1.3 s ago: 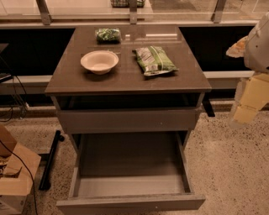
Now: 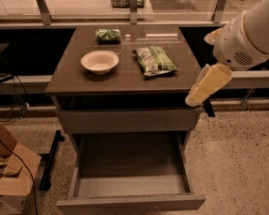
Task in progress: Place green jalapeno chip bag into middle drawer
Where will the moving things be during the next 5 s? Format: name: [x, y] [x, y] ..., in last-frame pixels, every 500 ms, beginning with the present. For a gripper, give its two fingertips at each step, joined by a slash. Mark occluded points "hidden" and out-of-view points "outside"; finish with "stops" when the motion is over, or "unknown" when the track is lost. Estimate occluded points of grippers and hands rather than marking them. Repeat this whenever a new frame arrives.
green jalapeno chip bag: [155, 61] [155, 61] [155, 61] [155, 61] [155, 61] [155, 61] [154, 61] [155, 59] [155, 58] [145, 59] [135, 66]
robot gripper: [192, 104]/[188, 100] [183, 99]/[181, 95] [177, 96]/[175, 92] [164, 87]/[163, 83] [156, 79]/[154, 76] [150, 77]/[149, 73] [147, 75]/[147, 71] [147, 73]/[148, 69] [150, 66]/[151, 65] [144, 65]/[145, 63] [137, 72]/[138, 70]

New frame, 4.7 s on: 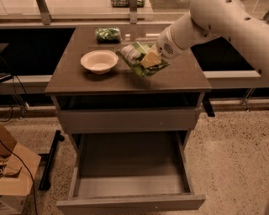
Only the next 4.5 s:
green jalapeno chip bag: [142, 59] [134, 77] [131, 109] [130, 115] [129, 121] [129, 130] [132, 147] [132, 159] [133, 167] [134, 173]
robot gripper: [142, 64]/[143, 63] [136, 82]/[137, 80] [132, 113]/[134, 111] [131, 119]/[132, 116] [130, 124]/[131, 121] [130, 133]/[131, 130] [133, 149]/[134, 147] [133, 162]/[134, 160] [134, 170]/[136, 168] [135, 176]/[136, 174]

